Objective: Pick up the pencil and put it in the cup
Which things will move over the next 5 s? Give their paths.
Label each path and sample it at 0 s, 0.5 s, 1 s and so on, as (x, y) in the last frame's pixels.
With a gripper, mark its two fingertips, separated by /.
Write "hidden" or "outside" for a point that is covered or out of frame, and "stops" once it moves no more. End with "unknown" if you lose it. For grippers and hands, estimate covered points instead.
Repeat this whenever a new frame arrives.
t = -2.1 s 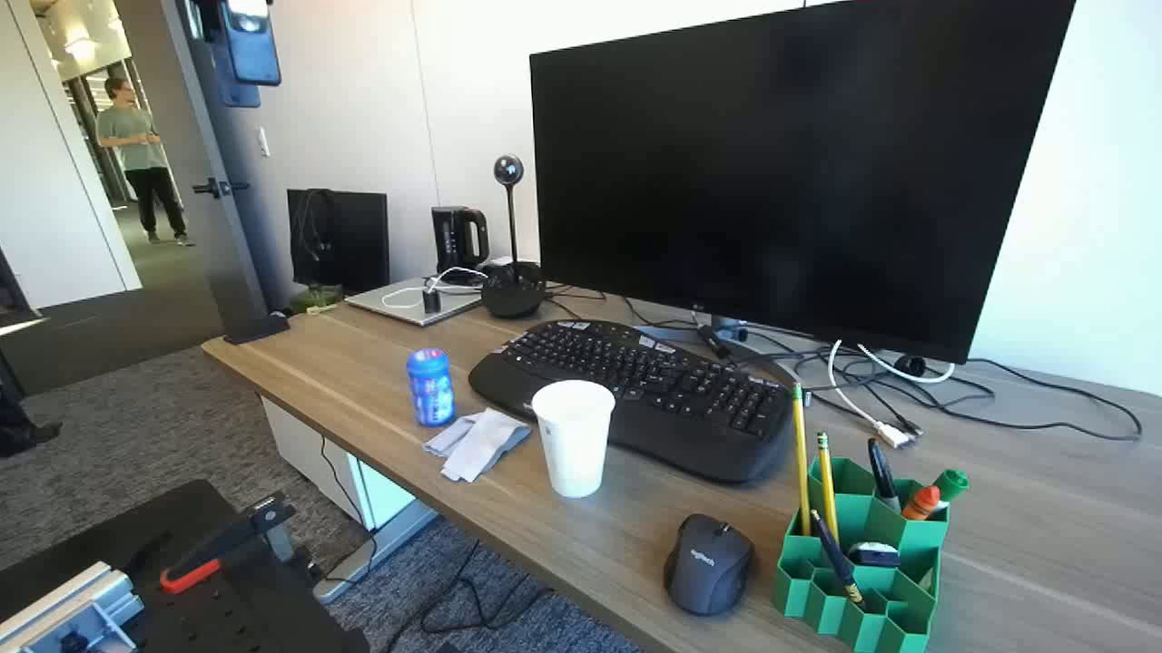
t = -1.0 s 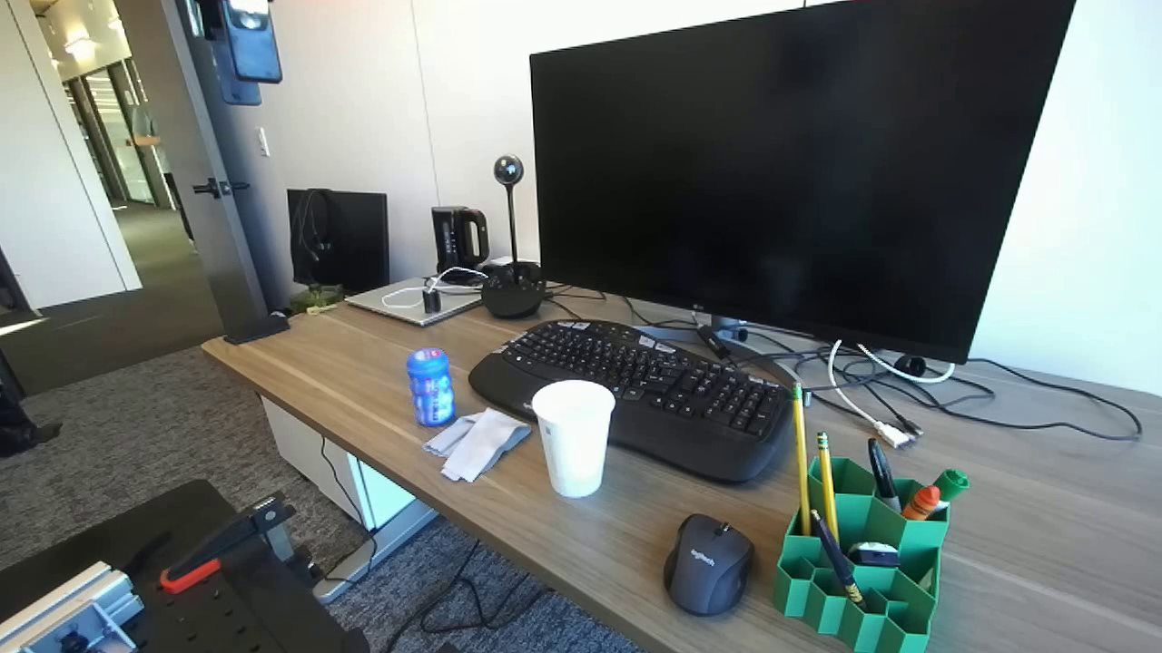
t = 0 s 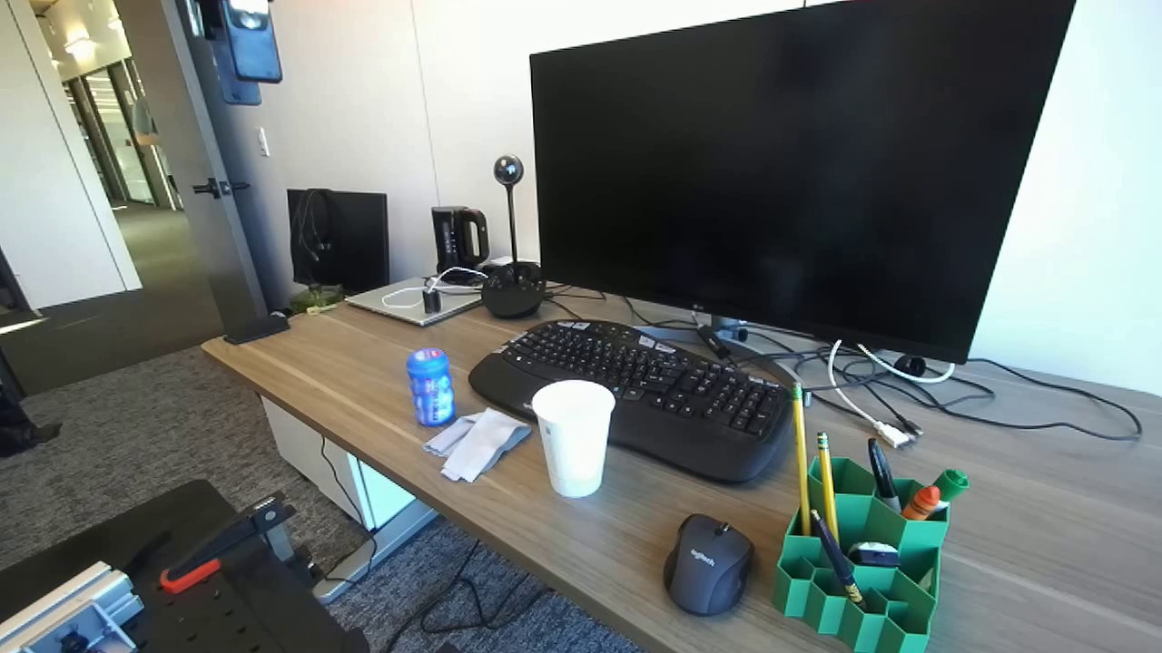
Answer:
gripper: (261, 78)/(246, 102) (261, 78)/(246, 102) (261, 78)/(246, 102) (262, 91)/(248, 113) (262, 94)/(244, 114) (256, 105)/(208, 100) (293, 86)/(247, 95) (373, 66)/(332, 90) (450, 54)/(411, 82) (540, 29)/(491, 64) (573, 3)/(518, 44)

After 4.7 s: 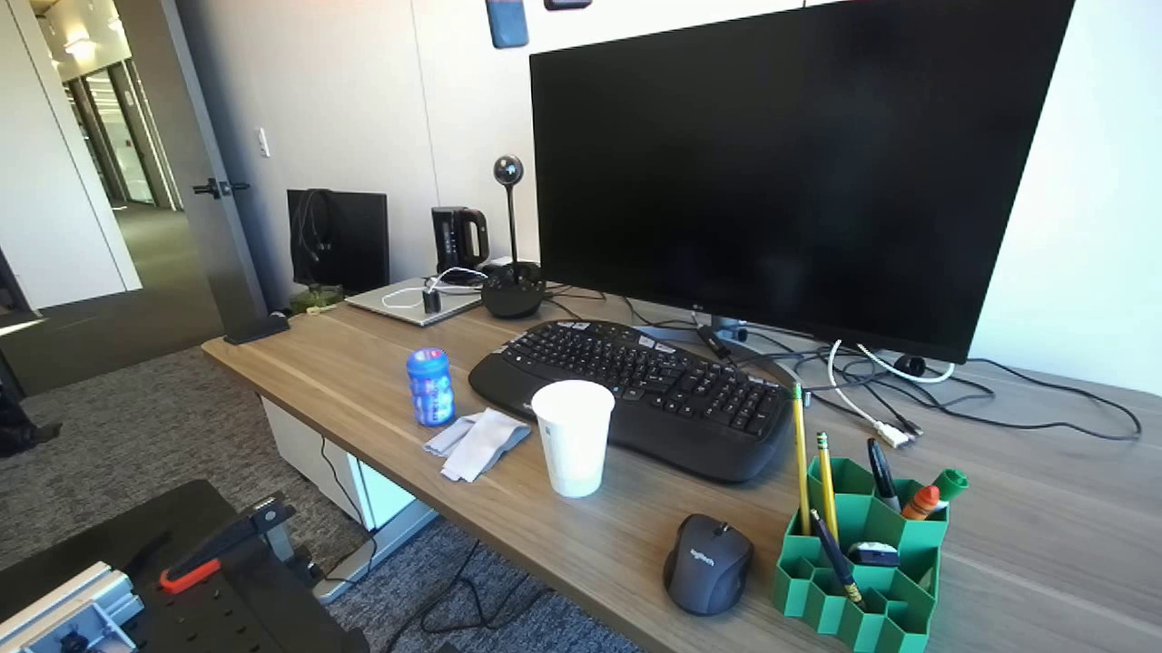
gripper: (571, 6)/(516, 46) (572, 6)/(517, 46) (602, 101)/(548, 124) (670, 254)/(603, 250) (701, 328)/(629, 307) (702, 324)/(630, 304) (696, 336)/(624, 313) (697, 426)/(625, 384) (715, 463)/(647, 403) (798, 459)/(707, 393) (818, 444)/(719, 380)

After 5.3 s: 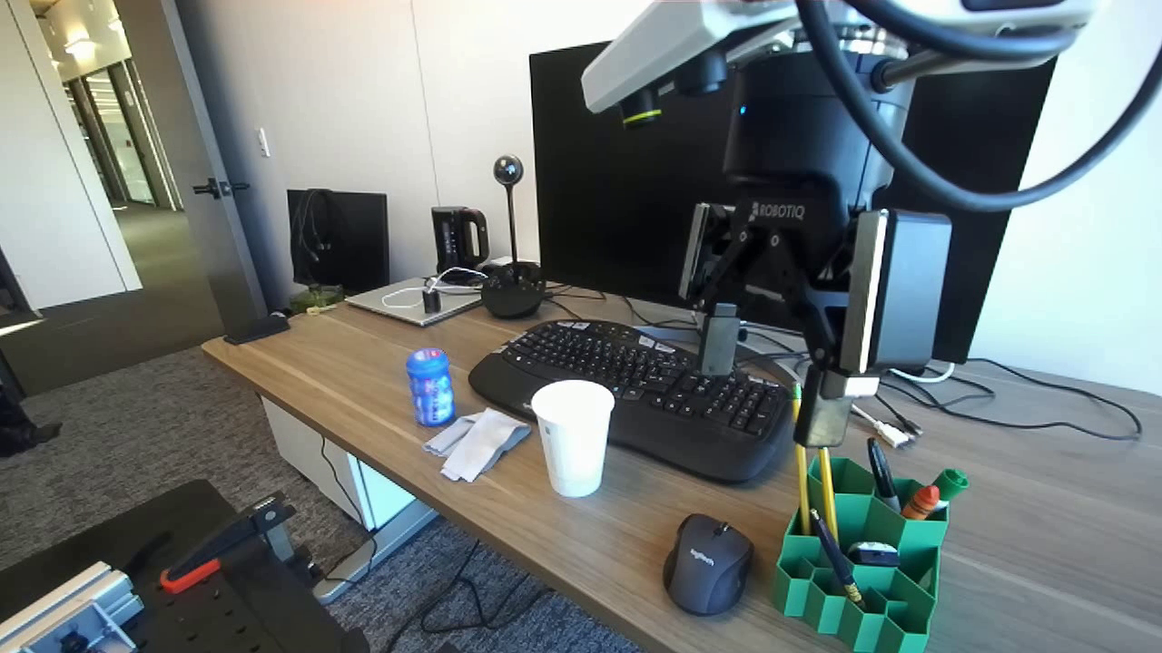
gripper: (818, 443)/(718, 379) (786, 464)/(702, 398) (769, 466)/(696, 403) (820, 487)/(743, 418) (839, 502)/(748, 429) (861, 508)/(746, 435) (862, 508)/(745, 435) (852, 530)/(741, 455) (835, 549)/(743, 476) (831, 535)/(748, 467) (832, 531)/(751, 463)

